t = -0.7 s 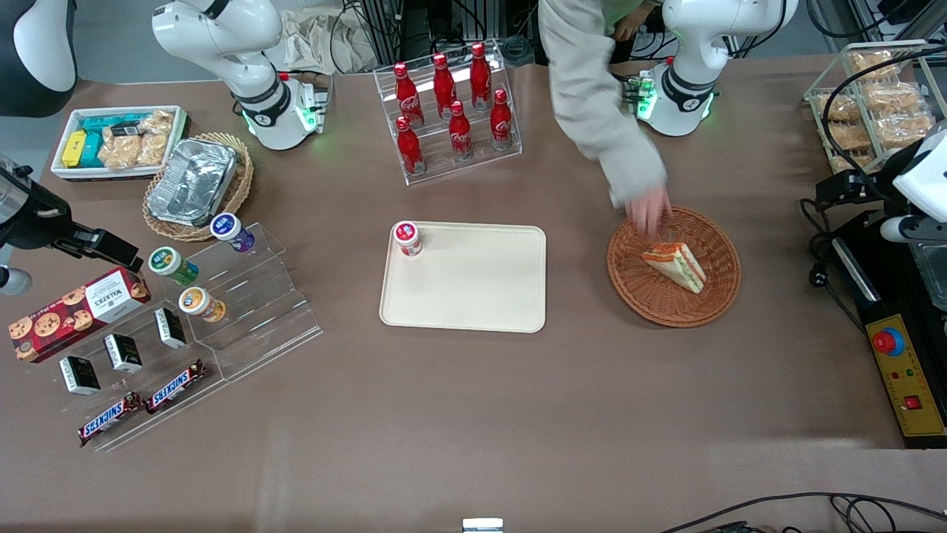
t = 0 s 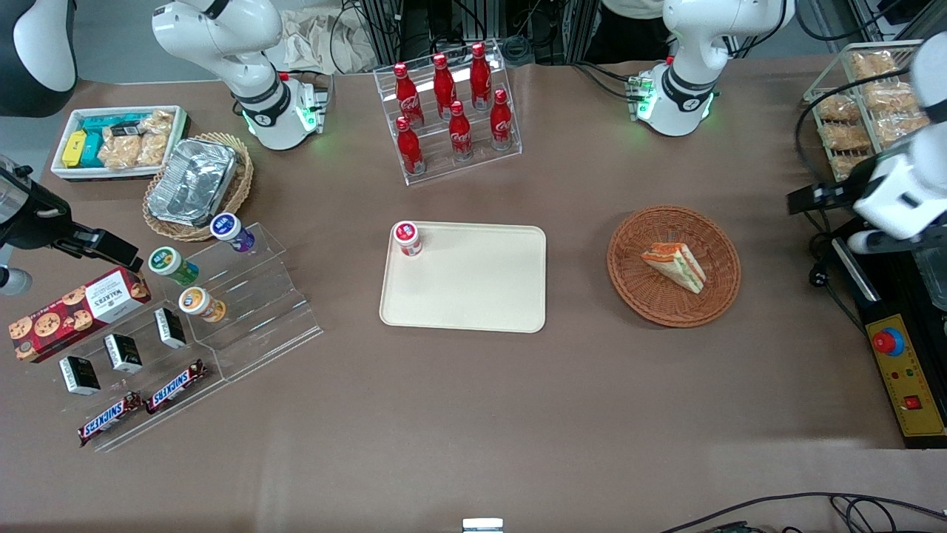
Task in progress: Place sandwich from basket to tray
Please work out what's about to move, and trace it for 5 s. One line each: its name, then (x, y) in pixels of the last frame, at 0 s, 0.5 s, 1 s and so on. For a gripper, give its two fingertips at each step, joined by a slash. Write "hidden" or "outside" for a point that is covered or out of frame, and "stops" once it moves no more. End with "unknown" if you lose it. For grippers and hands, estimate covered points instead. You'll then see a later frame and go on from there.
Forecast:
wrapped triangular sandwich: (676, 266) (676, 266) (676, 266) (676, 266) (676, 266) (676, 266) (676, 266) (691, 262) (705, 258) (720, 247) (699, 237)
gripper: (792, 209)/(848, 204) (732, 223)/(772, 206) (693, 247)/(719, 221) (675, 266)/(695, 237) (671, 273)/(691, 244) (670, 274)/(692, 244) (665, 276)/(684, 247) (669, 268)/(678, 255) (692, 256)/(699, 248) (727, 231)/(735, 225) (694, 221)/(703, 216)

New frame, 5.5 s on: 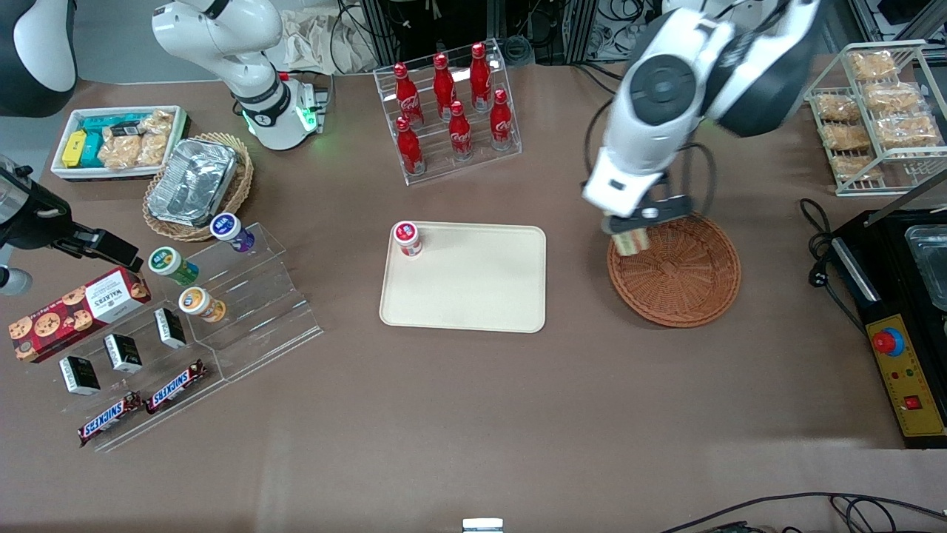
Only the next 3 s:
wrapped triangular sandwich: (632, 237) (554, 253) (522, 269) stops
gripper: (615, 200)/(625, 197) (537, 223)/(546, 222) (511, 244)/(519, 245) (510, 252)/(518, 253) (516, 255)/(548, 258) (576, 249)/(624, 254) (679, 227)/(733, 237)

